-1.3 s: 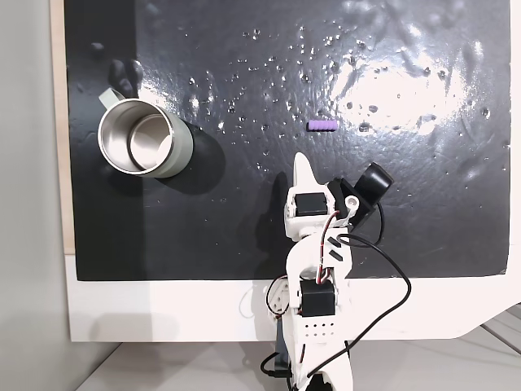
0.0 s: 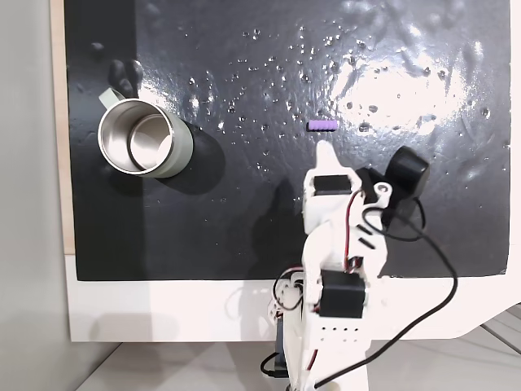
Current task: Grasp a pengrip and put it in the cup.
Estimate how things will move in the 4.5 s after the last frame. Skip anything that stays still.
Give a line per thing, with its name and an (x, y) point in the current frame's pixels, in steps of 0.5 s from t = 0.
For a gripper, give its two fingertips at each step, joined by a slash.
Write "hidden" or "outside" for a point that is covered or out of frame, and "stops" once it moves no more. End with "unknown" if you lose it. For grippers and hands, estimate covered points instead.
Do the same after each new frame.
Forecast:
gripper: (325, 156)/(326, 146) (349, 133)/(351, 102) (344, 127)/(344, 97) (327, 131)/(325, 104) (321, 132)/(321, 128) (336, 115)/(336, 114) (312, 100)/(312, 99) (189, 105)/(188, 104) (124, 149)/(123, 148) (126, 149)/(78, 119)

